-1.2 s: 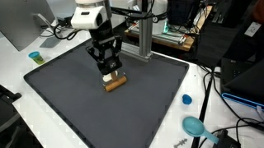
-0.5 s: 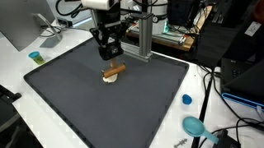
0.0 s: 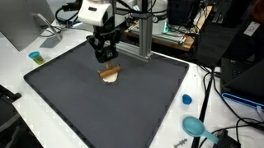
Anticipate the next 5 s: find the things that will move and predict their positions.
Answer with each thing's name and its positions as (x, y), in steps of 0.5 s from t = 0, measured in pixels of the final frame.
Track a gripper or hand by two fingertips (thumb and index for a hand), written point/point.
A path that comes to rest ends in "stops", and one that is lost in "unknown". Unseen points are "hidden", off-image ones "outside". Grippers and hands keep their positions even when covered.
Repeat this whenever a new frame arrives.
wooden roller with handle: (109, 70) (112, 75) (112, 76) (109, 73) (105, 68) (101, 63) (98, 53) (119, 41) (127, 40) (129, 40) (128, 35)
human hand: outside outside (252, 11)/(246, 9) (249, 16)/(243, 14) outside outside outside outside outside outside outside
gripper: (103, 54)/(111, 51) (105, 60)/(114, 56) (105, 62)/(114, 58) (103, 60)/(111, 56) (101, 59)/(110, 56) (98, 57)/(106, 54) (87, 31)/(98, 31) (123, 4)/(136, 5) (122, 12)/(134, 13) (129, 13)/(139, 15) (125, 8)/(133, 10)

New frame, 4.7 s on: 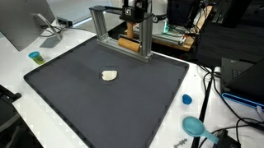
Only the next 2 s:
wooden roller with handle: (130, 40) (128, 34) (127, 29) (128, 27) (130, 29)
gripper: (126, 10)/(135, 13) (125, 8)/(133, 10) (122, 2)/(130, 4) (125, 0)/(132, 2) (126, 5)/(136, 7)

